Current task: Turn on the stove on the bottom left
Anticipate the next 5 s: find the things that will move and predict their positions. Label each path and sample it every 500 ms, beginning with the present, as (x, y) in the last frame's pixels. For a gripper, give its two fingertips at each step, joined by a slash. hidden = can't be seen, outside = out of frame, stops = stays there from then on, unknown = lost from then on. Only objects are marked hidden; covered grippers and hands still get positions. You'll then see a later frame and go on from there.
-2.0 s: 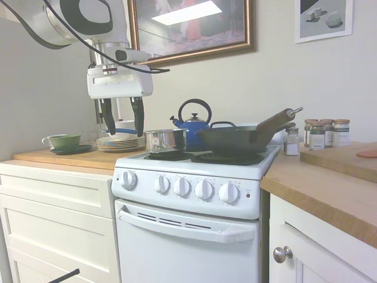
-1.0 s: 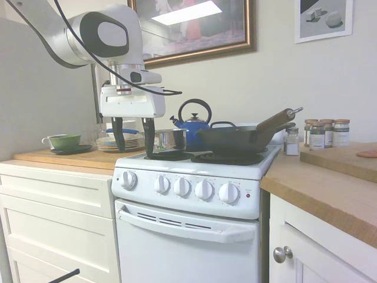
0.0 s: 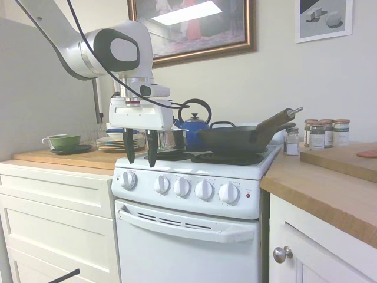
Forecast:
gripper: (152, 163)/(133, 160) (150, 168)/(141, 166) (150, 170)/(150, 170) (153, 172)/(153, 172) (157, 176)/(157, 176) (164, 174)/(164, 174) (161, 174)/(161, 174) (160, 175)/(160, 175) (154, 175)/(154, 175) (152, 173)/(152, 173) (151, 173)/(151, 173)

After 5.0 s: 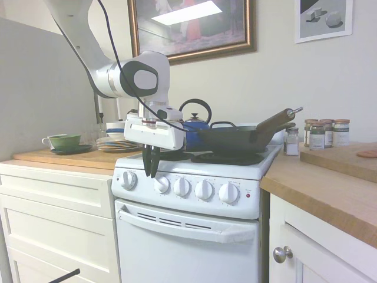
gripper: (151, 173)/(151, 173) (152, 169)/(152, 169) (154, 175)/(154, 175) (156, 175)/(156, 175) (155, 175)/(155, 175) (153, 185)/(153, 185) (156, 187)/(156, 187) (151, 186)/(151, 186) (134, 182)/(134, 182) (134, 178)/(134, 178) (136, 174)/(136, 174)

